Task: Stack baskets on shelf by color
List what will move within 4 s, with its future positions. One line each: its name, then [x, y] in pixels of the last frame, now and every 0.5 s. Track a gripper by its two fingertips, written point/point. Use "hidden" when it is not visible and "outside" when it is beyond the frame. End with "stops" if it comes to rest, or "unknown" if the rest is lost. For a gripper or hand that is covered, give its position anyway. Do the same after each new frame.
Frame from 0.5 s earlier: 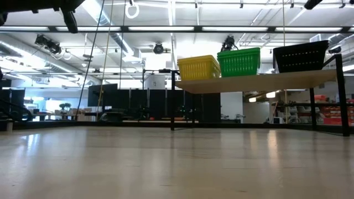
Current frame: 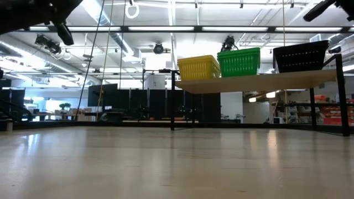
robot's left gripper: [90, 0]/[90, 0] [81, 1]/[81, 1] [89, 21]/[89, 21] [91, 26]/[89, 24] stops

